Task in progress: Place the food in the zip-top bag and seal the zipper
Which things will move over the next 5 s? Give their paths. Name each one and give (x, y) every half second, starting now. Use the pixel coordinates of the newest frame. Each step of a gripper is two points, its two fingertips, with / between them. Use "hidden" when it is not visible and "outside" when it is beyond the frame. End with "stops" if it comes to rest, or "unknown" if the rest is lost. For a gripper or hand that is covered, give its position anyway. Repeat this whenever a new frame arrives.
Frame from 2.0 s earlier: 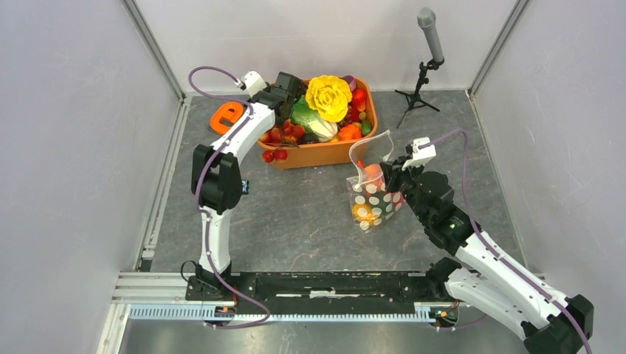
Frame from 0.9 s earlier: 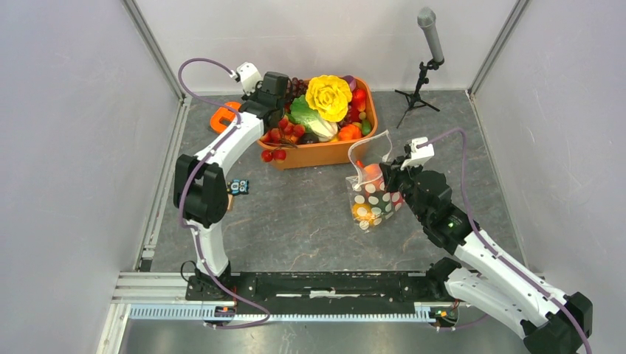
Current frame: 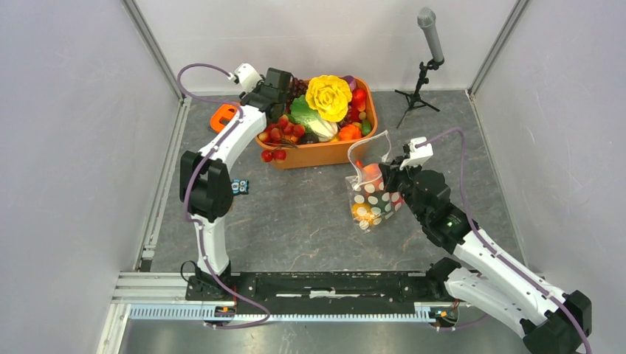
robot's left gripper: (259, 108)/(268, 98) (261, 119)/(269, 109) (260, 117)/(265, 109) (259, 114)/(259, 114) (259, 113)/(264, 109) (260, 111)/(260, 111) (264, 103)/(264, 103) (261, 103)/(269, 96) (259, 116)/(268, 104) (260, 121)/(268, 107) (260, 118)/(263, 114)

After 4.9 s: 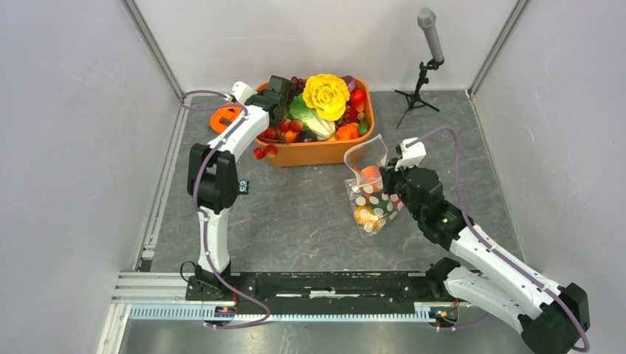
long green chili pepper: hidden hidden hidden hidden (269, 106) (281, 103) (319, 123) (346, 146) (357, 159) (363, 179) (365, 195)
robot's left gripper: (260, 118)/(263, 111) (263, 116)/(263, 116) (269, 103)/(269, 103) (264, 86)/(264, 86) (251, 70)/(251, 70) (252, 70)/(252, 70) (308, 97)/(308, 97) (325, 113)/(325, 113) (347, 136)/(347, 136) (366, 151)/(366, 151) (375, 172)/(375, 172)
robot's right gripper: (381, 167)/(381, 167) (380, 168)/(380, 168) (380, 167)/(380, 167) (379, 168)/(379, 168) (377, 167)/(377, 167) (375, 167)/(375, 167) (374, 164)/(374, 164) (368, 165)/(368, 165) (368, 162)/(368, 162) (372, 162)/(372, 162) (374, 162)/(374, 162)

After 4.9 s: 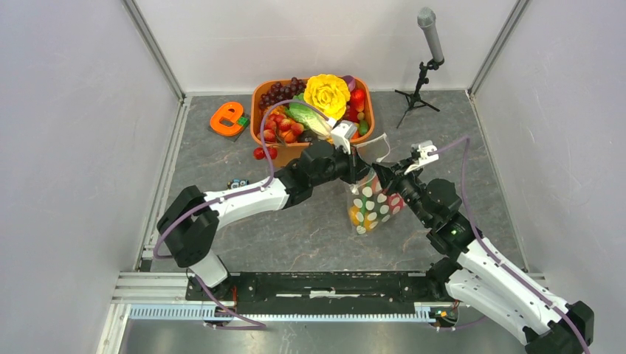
polka-dot zip-top bag: (374, 187) (379, 194) (370, 189) (363, 188) (361, 188) (372, 184) (380, 185) stops
long green chili pepper: (365, 195) (367, 200) (364, 198) (361, 195) (361, 191) (371, 186) (378, 187) stops
robot's left gripper: (375, 169)/(375, 169) (380, 176)/(380, 176) (373, 175)/(383, 182) (354, 159)/(369, 172) (327, 149)/(346, 158) (296, 125)/(319, 128) (306, 121)/(325, 125) (346, 118)/(362, 124) (343, 126)/(360, 135) stops
robot's right gripper: (374, 162)/(374, 162) (370, 166)/(370, 166) (372, 167)/(372, 167) (376, 165)/(376, 165) (374, 167)/(374, 167) (382, 161)/(382, 161) (389, 161)/(389, 161) (392, 161)/(392, 161) (390, 163)/(390, 163) (387, 164)/(387, 164) (384, 165)/(384, 165)

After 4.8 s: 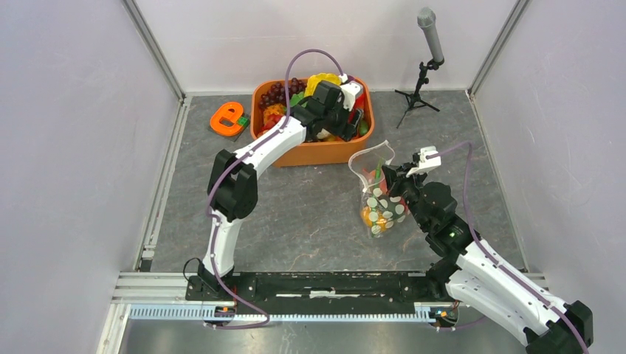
polka-dot zip-top bag: (379, 189) (379, 189) (378, 189) (376, 189) (375, 189) (376, 194) (375, 194) (376, 193) (364, 188) (350, 211) (348, 221)
long green chili pepper: (377, 184) (377, 184) (376, 185) (375, 188) (374, 192) (372, 196) (373, 198) (374, 197) (366, 191) (355, 209) (352, 214)
small orange pumpkin: (345, 133) (344, 134) (348, 139) (359, 148) (370, 158) (371, 175) (372, 183) (375, 184) (366, 178) (345, 197) (341, 209)
robot's left gripper: (341, 125)/(357, 135) (348, 129)/(353, 133) (341, 118)/(348, 123) (350, 133)/(356, 137) (366, 148)/(373, 151) (380, 168)/(386, 172) (377, 171)/(389, 180) (368, 163)/(382, 177) (325, 152)/(344, 164) (305, 142)/(322, 158) (323, 178)/(331, 200)
robot's right gripper: (384, 165)/(384, 165) (384, 165)/(384, 165) (384, 165)/(384, 165) (384, 165)/(384, 165) (381, 163)/(381, 163) (377, 166)/(377, 166) (381, 167)/(381, 167) (389, 168)/(389, 168) (372, 160)/(372, 160) (356, 188)/(356, 188) (350, 189)/(350, 189)

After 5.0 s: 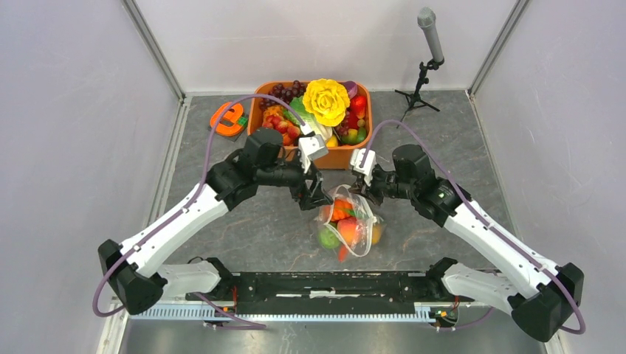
polka-dot zip-top bag: (348, 221) (347, 218) (343, 212) (339, 207) (336, 203) (334, 201) (334, 200) (334, 200) (334, 199) (334, 199) (332, 192)
long green chili pepper: (352, 214) (351, 209) (350, 207) (345, 205) (344, 203) (342, 201) (341, 200) (340, 199) (340, 199) (340, 198) (338, 188)
small orange pumpkin: (340, 209) (339, 207) (338, 200) (336, 196) (339, 191) (339, 189) (339, 189) (339, 188) (339, 188) (339, 187) (333, 181)
robot's left gripper: (323, 178)/(332, 200) (329, 179)/(341, 199) (327, 178)/(330, 181) (330, 179)/(330, 179) (327, 167)/(327, 167) (325, 165)/(325, 165) stops
robot's right gripper: (350, 189)/(350, 189) (349, 181)/(349, 181) (350, 181)/(350, 181) (347, 194)/(357, 173) (356, 220)/(365, 196) (350, 221)/(356, 204) (345, 221)/(348, 210) (346, 214)/(348, 209) (345, 217)/(350, 206) (348, 212)/(348, 212) (349, 201)/(349, 201)

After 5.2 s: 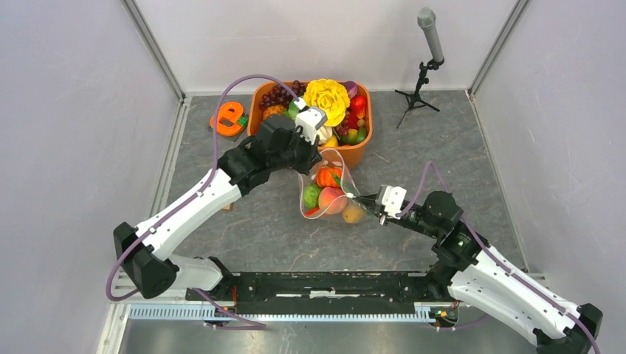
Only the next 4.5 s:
polka-dot zip-top bag: (331, 188) (329, 190) (327, 192) (328, 186) (328, 184) (327, 183) (324, 182) (321, 181) stops
long green chili pepper: (337, 181) (339, 182) (335, 181) (330, 174) (329, 171) (327, 169) (325, 168) (320, 166) stops
small orange pumpkin: (329, 177) (320, 185) (316, 189) (316, 184) (316, 183) (315, 182) (314, 180) (309, 181) stops
robot's left gripper: (321, 158)/(321, 158) (308, 166)/(308, 166) (294, 166)/(307, 177) (282, 155)/(305, 175) (286, 165)/(303, 188) (294, 174)/(297, 179) (288, 174)/(288, 174) (282, 171)/(282, 171) stops
robot's right gripper: (352, 196)/(352, 196) (365, 182)/(365, 182) (365, 173)/(365, 173) (365, 161)/(365, 161) (363, 158)/(363, 158) (363, 158)/(363, 158) (373, 153)/(373, 153) (364, 159)/(371, 151) (353, 162)/(362, 143) (347, 163)/(350, 146)

